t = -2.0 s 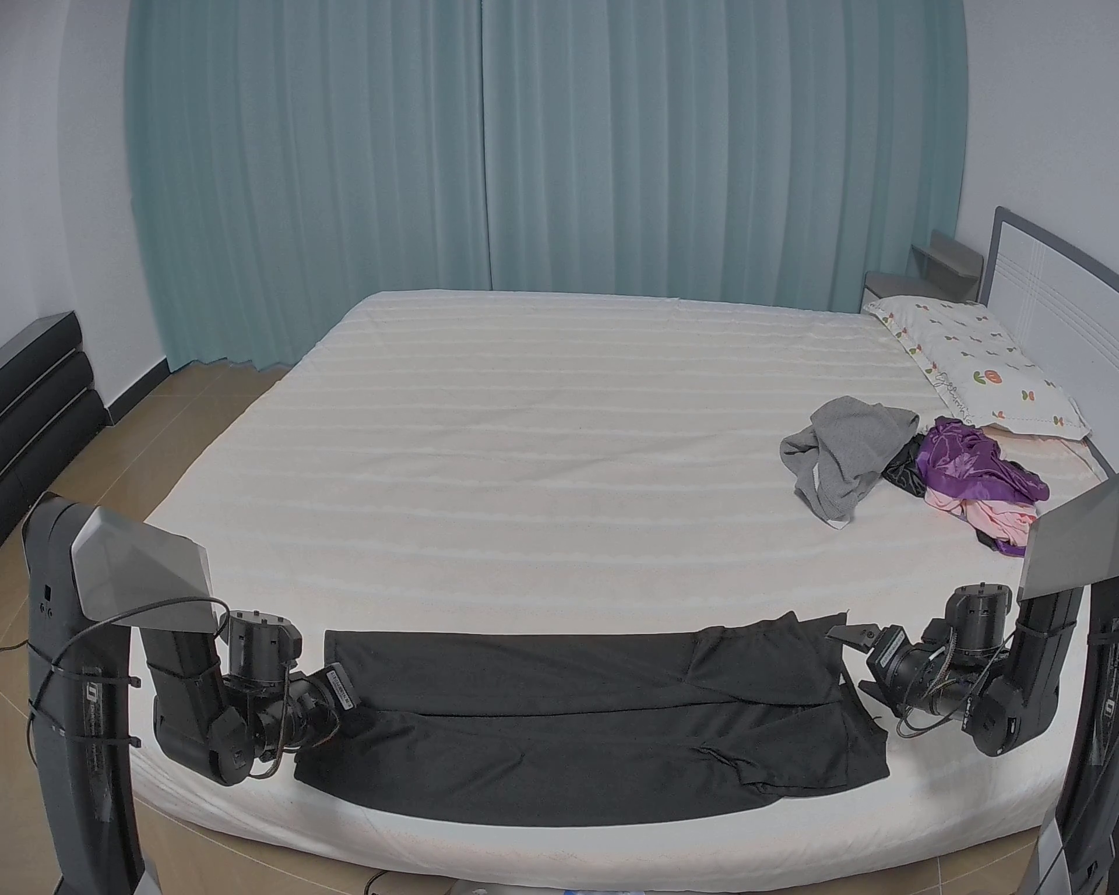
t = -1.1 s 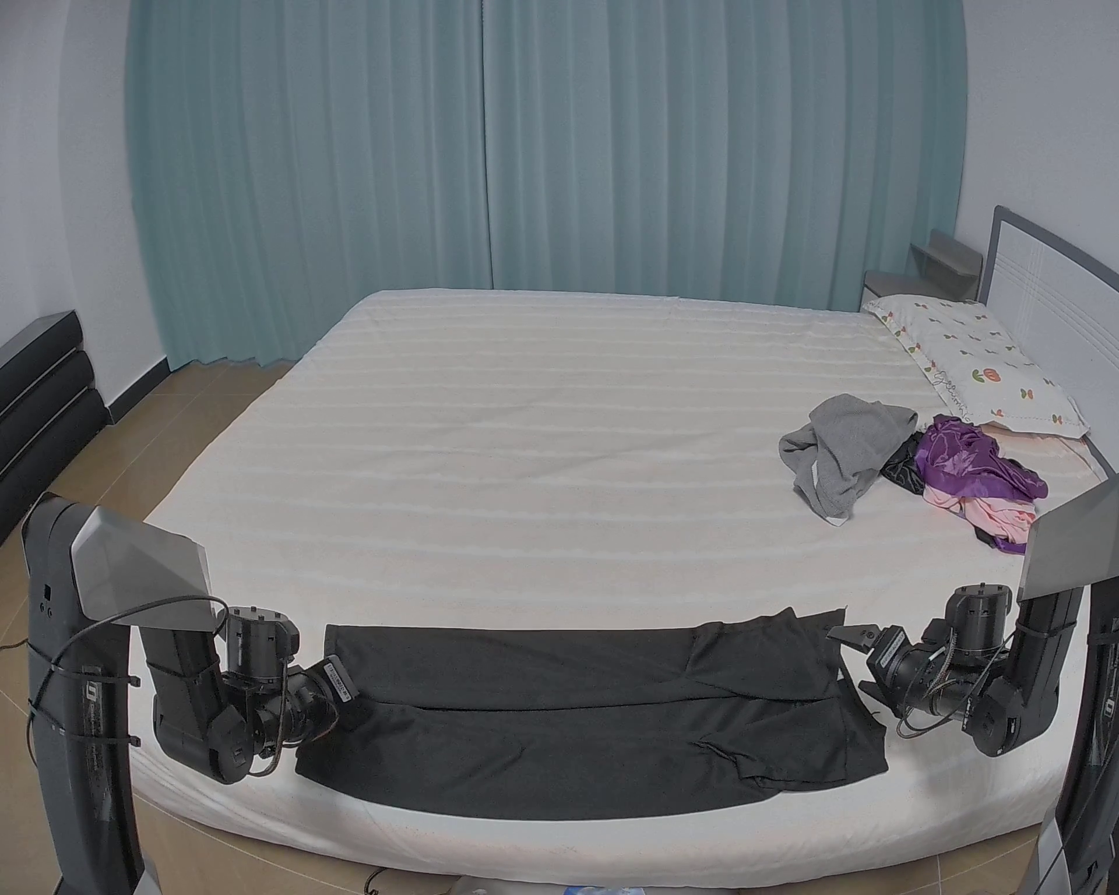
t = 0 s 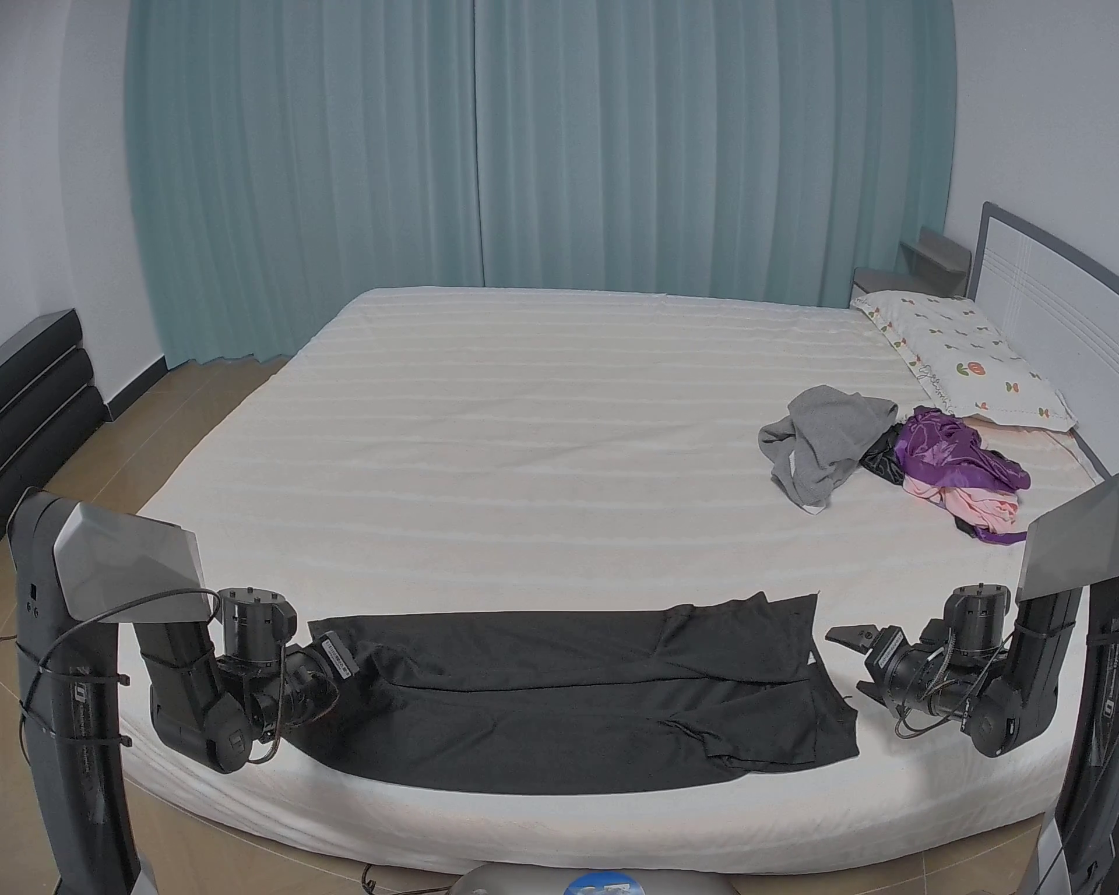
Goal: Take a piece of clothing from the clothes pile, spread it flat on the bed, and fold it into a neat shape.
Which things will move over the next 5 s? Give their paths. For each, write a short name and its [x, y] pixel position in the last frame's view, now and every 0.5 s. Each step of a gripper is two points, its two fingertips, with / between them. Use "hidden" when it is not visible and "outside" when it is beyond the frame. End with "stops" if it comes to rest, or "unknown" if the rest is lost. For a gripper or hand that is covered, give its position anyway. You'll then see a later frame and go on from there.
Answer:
black trousers: [577, 696] [540, 696] [502, 694] [455, 697] [441, 704] [442, 704] [442, 689] [452, 673] [477, 664] [550, 667] [620, 668]
robot's left gripper: [345, 659]/[349, 656] [363, 634]/[367, 631] [412, 610]/[417, 607] [464, 611]/[470, 609] [498, 638]/[521, 629] [446, 668]/[523, 631] [395, 695]/[451, 642] [372, 687]/[419, 628] [355, 687]/[394, 623] [354, 692]/[390, 626] [352, 699]/[389, 634]
robot's right gripper: [831, 635]/[861, 684] [831, 635]/[861, 684] [831, 636]/[861, 685] [830, 637]/[860, 685] [830, 639]/[860, 687] [830, 639]/[860, 687] [830, 640]/[860, 688] [830, 639]/[860, 687] [830, 636]/[861, 684] [793, 646]/[837, 682] [698, 655]/[767, 671]

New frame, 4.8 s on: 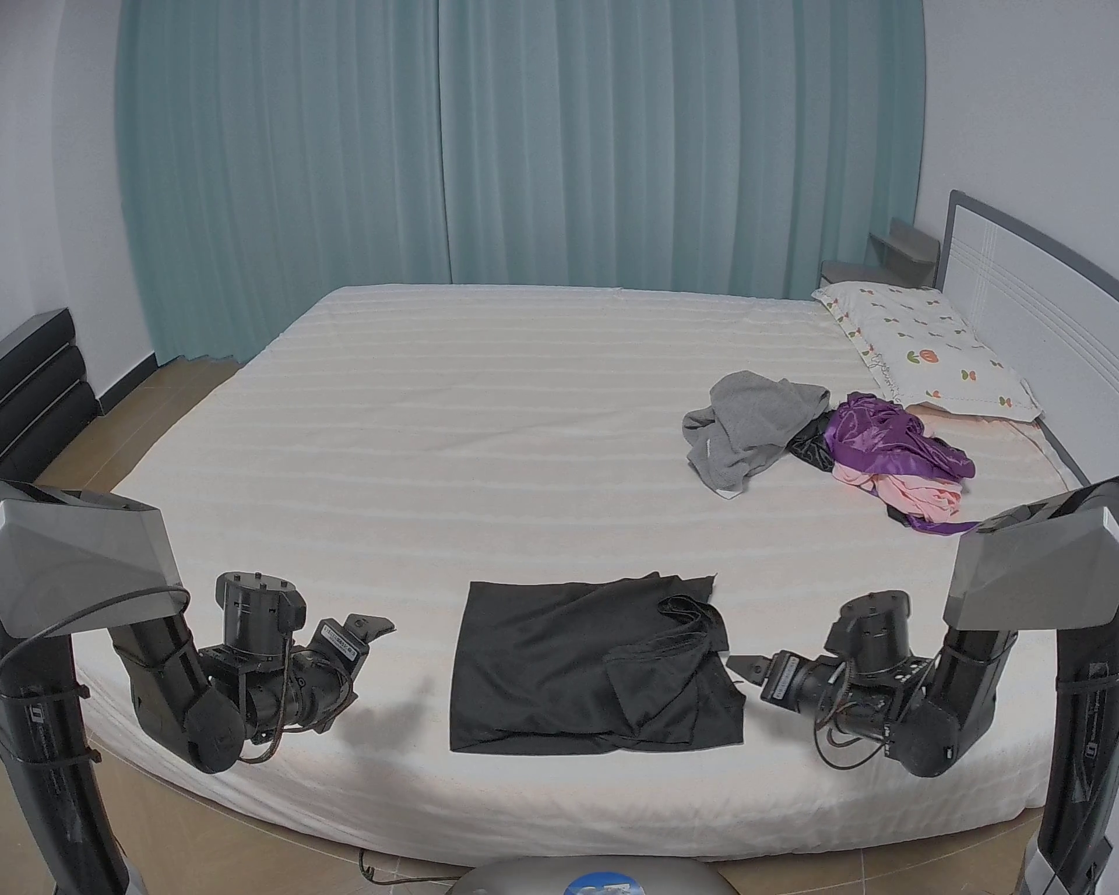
black trousers: [596, 668] [656, 669] stops
robot's right gripper: [733, 661]/[793, 685] [682, 655]/[756, 663] [687, 649]/[763, 656] [673, 646]/[750, 646] [690, 665]/[767, 655] [750, 703]/[825, 693] [745, 683]/[808, 689] [775, 702]/[780, 703] [799, 720]/[805, 721] [771, 675]/[829, 685] [716, 604]/[774, 629]

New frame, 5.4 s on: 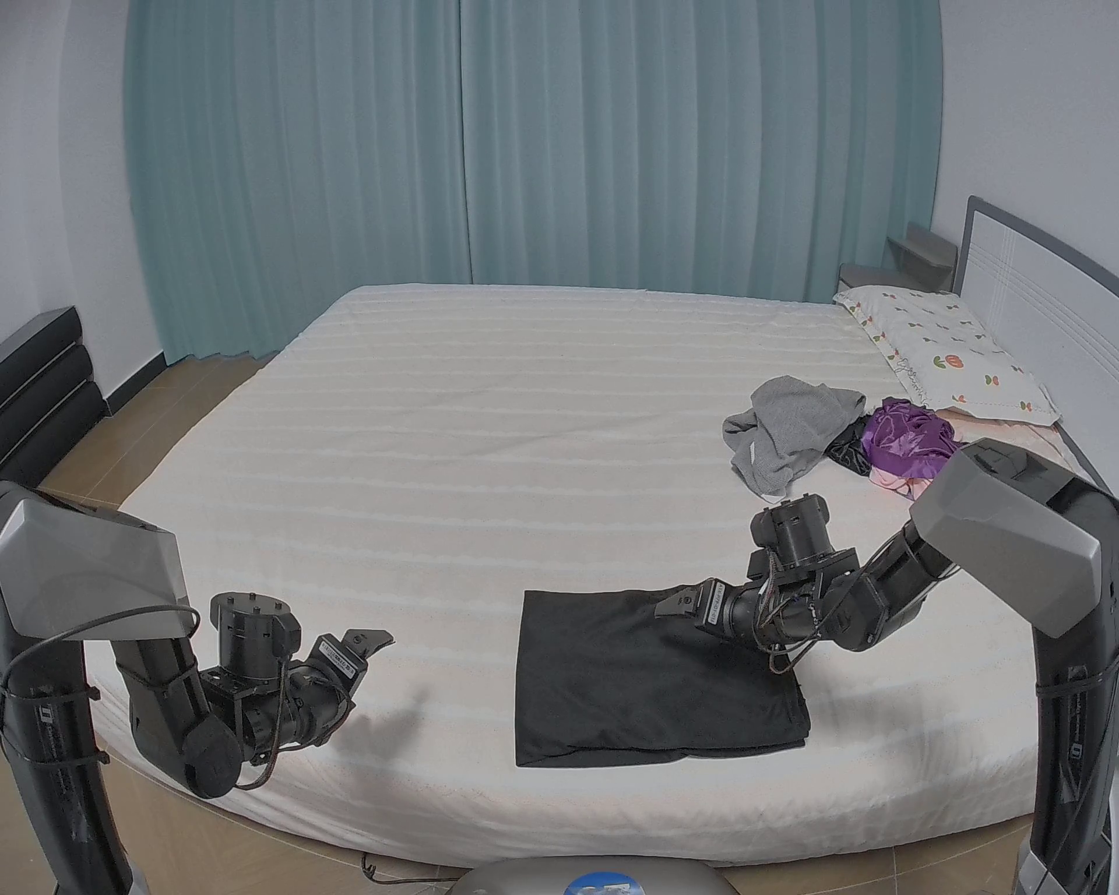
robot's right gripper: [663, 611]/[725, 637] [698, 563]/[758, 589] [716, 565]/[773, 592] [717, 558]/[775, 581] [732, 581]/[755, 588] [761, 577]/[765, 578] [742, 571]/[780, 583] [747, 636]/[806, 655] [768, 689]/[812, 699] [800, 715]/[803, 716] [807, 726]/[811, 727]

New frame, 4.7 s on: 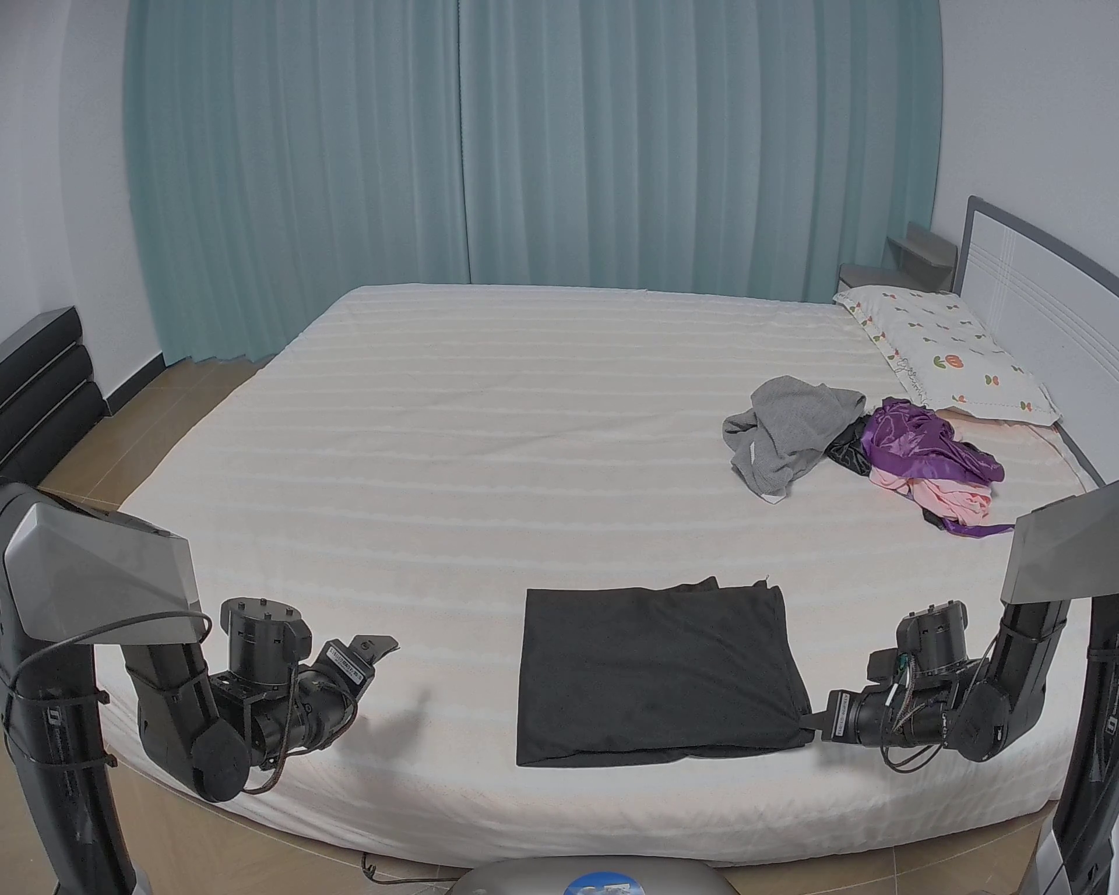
black trousers: [661, 673] [662, 673] [663, 673] [663, 673] [663, 673] [664, 673] [664, 673] [644, 675] [609, 678] [575, 681] [569, 685]
robot's left gripper: [353, 706]/[393, 645] [353, 706]/[393, 645] [353, 705]/[393, 645] [353, 705]/[393, 645] [353, 706]/[393, 645] [353, 706]/[393, 645] [353, 705]/[393, 645] [353, 705]/[393, 645] [362, 708]/[403, 649] [365, 701]/[419, 655] [400, 675]/[462, 644]
robot's right gripper: [803, 722]/[806, 722] [790, 717]/[826, 722] [763, 611]/[813, 637] [739, 558]/[786, 592] [744, 572]/[781, 597] [776, 580]/[778, 582] [777, 581]/[780, 584] [775, 577]/[817, 616] [831, 596]/[862, 645] [834, 601]/[861, 648] [822, 621]/[850, 665]

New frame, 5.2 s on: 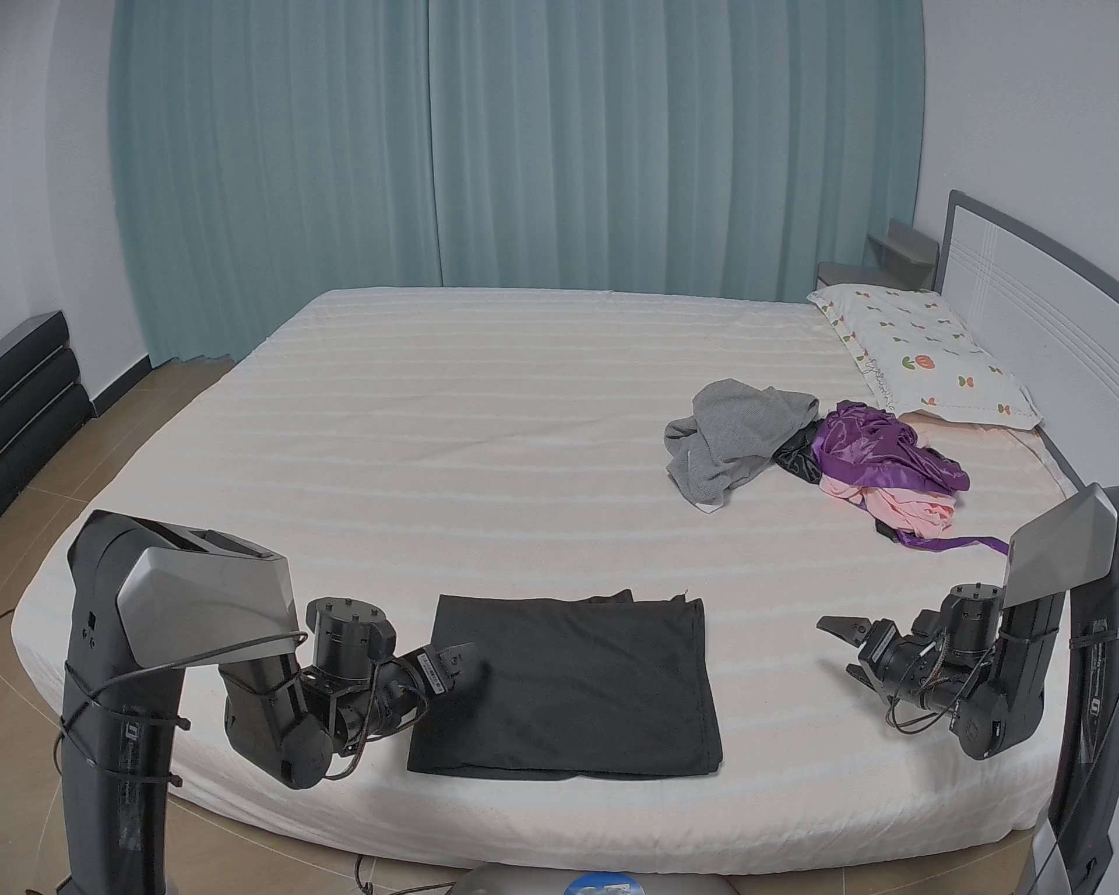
black trousers: [568, 687] [568, 687] [566, 687] [565, 687] [564, 674] [564, 664] [564, 664] [555, 669] [549, 675] stops
robot's left gripper: [409, 677]/[472, 650] [414, 684]/[478, 660] [442, 670]/[447, 668] [439, 667]/[443, 665] [438, 662]/[442, 659] [433, 650]/[437, 647] [423, 642]/[427, 639] [413, 637]/[417, 634] [408, 640]/[411, 637] [406, 646]/[409, 643] [402, 650]/[406, 647]

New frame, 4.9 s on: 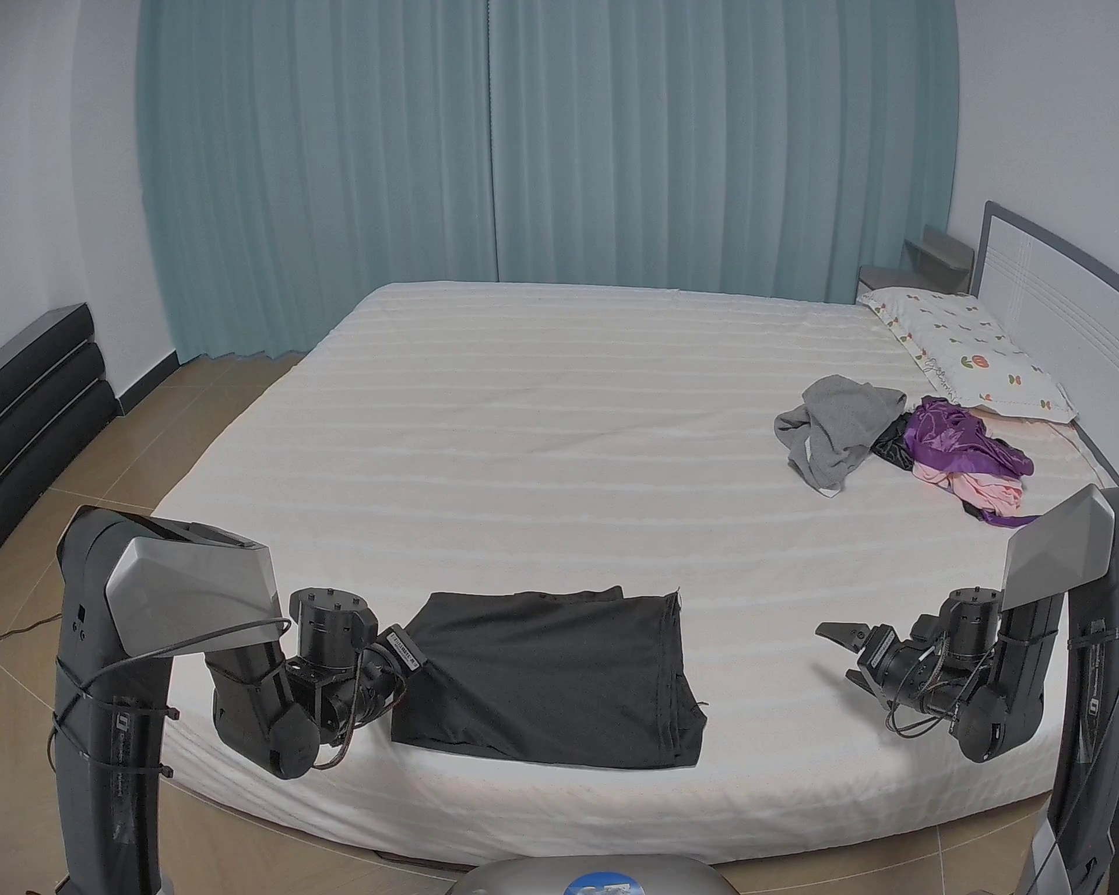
robot's left gripper: [402, 649]/[406, 646] [402, 659]/[406, 657] [405, 665]/[410, 662] [380, 682]/[437, 640] [356, 644]/[408, 594] [260, 561]/[322, 508] [99, 536]/[164, 493] outside/[21, 599] outside outside/[1, 685] [25, 731]/[98, 760]
robot's right gripper: [819, 630]/[848, 673] [819, 631]/[848, 675] [819, 632]/[848, 675] [819, 631]/[848, 675] [826, 616]/[855, 660] [902, 555]/[930, 591] [974, 646]/[1009, 637] [1033, 758]/[1077, 688] [1102, 754]/outside outside [1048, 756]/[1114, 702]

